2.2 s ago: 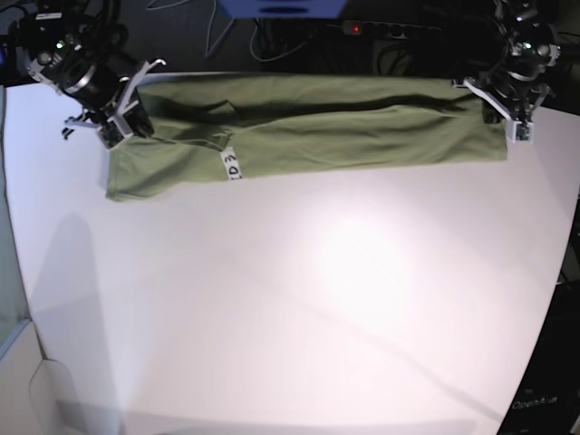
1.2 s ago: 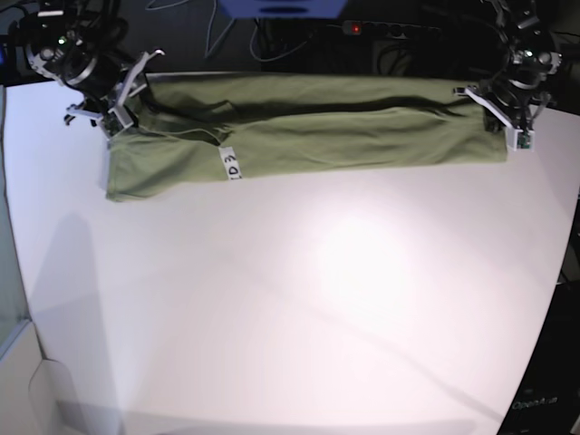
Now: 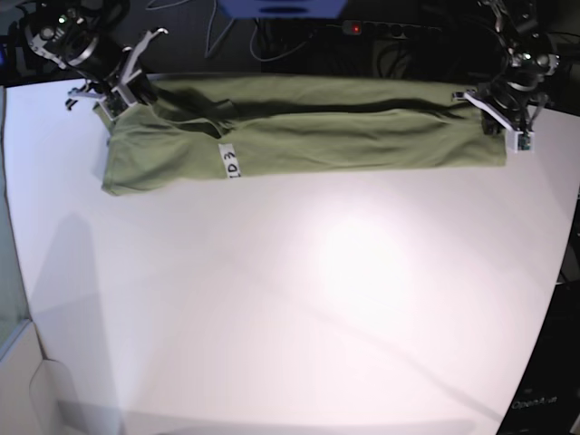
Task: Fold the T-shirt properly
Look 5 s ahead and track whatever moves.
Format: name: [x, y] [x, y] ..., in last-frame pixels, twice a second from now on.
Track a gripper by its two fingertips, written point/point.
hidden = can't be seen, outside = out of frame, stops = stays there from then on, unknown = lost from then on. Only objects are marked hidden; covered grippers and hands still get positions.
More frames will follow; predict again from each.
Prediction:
green T-shirt: [294, 128] [293, 126] [292, 125] [293, 130] [295, 134] [289, 171] [287, 181] [286, 183] stops
robot's left gripper: [487, 131]/[484, 131] [488, 132]/[485, 132] [488, 138]/[485, 138] [489, 142]/[486, 142] [487, 148]/[484, 148] [476, 179]/[473, 179] [477, 185]/[474, 185] [482, 194]/[470, 194] [506, 191]/[476, 193] [502, 181]/[474, 184] [473, 187]/[454, 188]
robot's right gripper: [155, 105]/[153, 106] [160, 86]/[159, 87] [149, 86]/[147, 87] [147, 88]/[145, 89] [149, 115]/[147, 116] [134, 160]/[132, 160] [129, 174]/[127, 175] stops

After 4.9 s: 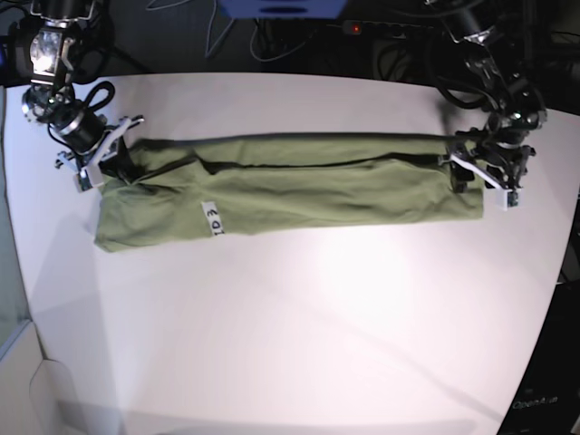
green T-shirt: [285, 186] [288, 189] [283, 199] [256, 197] [246, 197] [241, 196] [240, 197] [240, 198] [240, 198] [240, 198] [232, 195]
robot's left gripper: [481, 188]/[453, 189] [469, 189]/[465, 189] [451, 223]/[446, 222] [401, 226]/[396, 224] [340, 229]/[335, 227] [305, 215]/[300, 214] [295, 224]/[290, 223] [287, 211]/[282, 210] [290, 231]/[277, 227] [301, 227]/[287, 224] [378, 200]/[365, 199]

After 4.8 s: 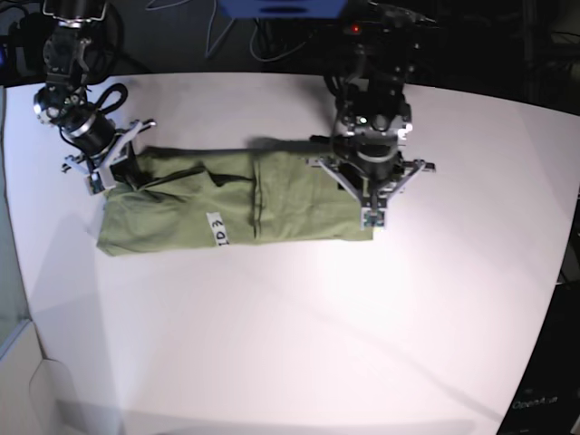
green T-shirt: [240, 198] [220, 190] [221, 189] [221, 188] [221, 188] [221, 188] [221, 188] [222, 188] [226, 189] [236, 191] [259, 196]
robot's right gripper: [140, 177]/[139, 177] [113, 158]/[110, 160] [85, 160]/[63, 170] [73, 175]/[27, 182] [84, 195]/[37, 197] [116, 199]/[70, 200] [113, 189]/[73, 183] [124, 186]/[85, 179] [124, 183]/[109, 180] [129, 207]/[126, 207] [180, 224]/[177, 225]

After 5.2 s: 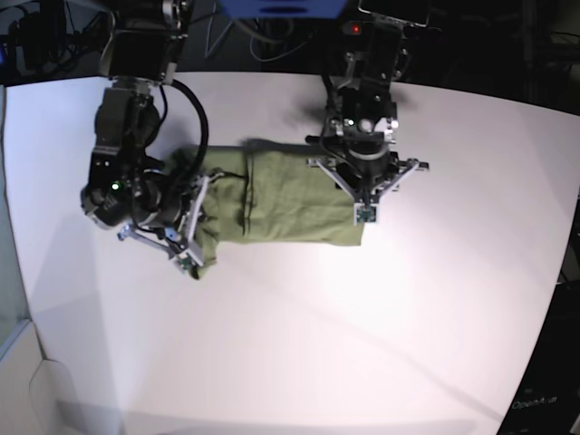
green T-shirt: [268, 198] [280, 198] [284, 193] [285, 193] [291, 194] [301, 196] [306, 197] stops
robot's left gripper: [369, 192]/[357, 191] [366, 192]/[354, 191] [369, 188]/[356, 187] [394, 207]/[381, 208] [395, 191]/[382, 192] [386, 190]/[374, 191] [432, 196]/[420, 199] [461, 184]/[448, 188] [457, 178]/[445, 182] [456, 172]/[444, 176] [456, 162]/[444, 165]
robot's right gripper: [204, 217]/[200, 219] [269, 207]/[266, 209] [286, 191]/[283, 193] [286, 193]/[283, 195] [312, 198]/[309, 200] [343, 199]/[340, 202] [341, 195]/[338, 198] [343, 186]/[341, 189] [344, 197]/[341, 199] [366, 162]/[332, 199] [370, 153]/[340, 196]

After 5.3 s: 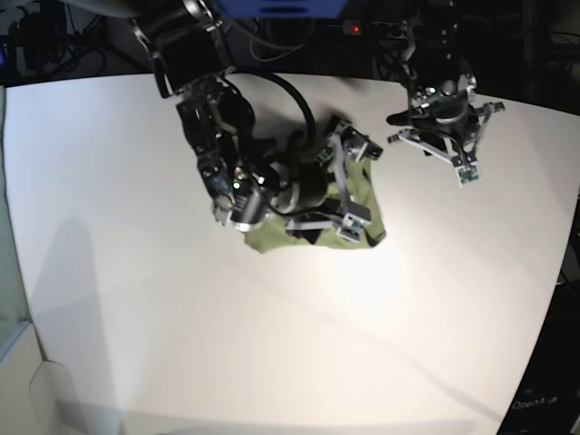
green T-shirt: [308, 195] [306, 195] [305, 195] [295, 206] [281, 221] [275, 225] [270, 226] [257, 231] [251, 231] stops
robot's left gripper: [456, 154]/[444, 157] [438, 132]/[426, 132] [396, 132]/[383, 131] [370, 165]/[358, 164] [354, 239]/[342, 237] [373, 220]/[360, 219] [351, 228]/[340, 228] [316, 278]/[304, 277] [373, 316]/[360, 316] [329, 228]/[315, 224] [306, 278]/[293, 274]
robot's right gripper: [378, 156]/[347, 205] [350, 171]/[319, 223] [253, 213]/[252, 214] [234, 193]/[234, 194] [300, 133]/[299, 134] [276, 132]/[276, 133] [237, 145]/[236, 145] [188, 151]/[187, 152] [176, 153]/[175, 154] [147, 182]/[146, 182] [156, 163]/[155, 164]

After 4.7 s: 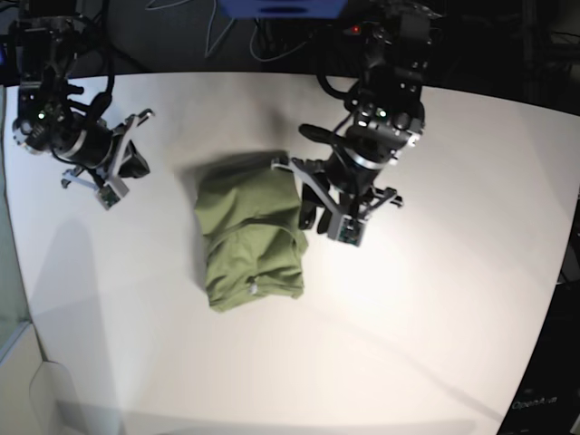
robot's left gripper: [317, 233]/[303, 229] [298, 282]/[285, 278] [304, 277]/[292, 273] [301, 270]/[289, 267] [301, 272]/[289, 269] [301, 277]/[289, 274] [308, 279]/[297, 276] [304, 280]/[293, 277] [304, 312]/[292, 309] [352, 258]/[339, 253] [421, 152]/[408, 148]
robot's right gripper: [149, 174]/[148, 175] [157, 162]/[156, 163] [148, 184]/[147, 184] [174, 207]/[173, 208] [203, 223]/[202, 223] [233, 223]/[232, 223] [238, 206]/[237, 206] [228, 200]/[227, 200] [209, 200]/[208, 201] [141, 173]/[140, 174] [86, 105]/[85, 106]

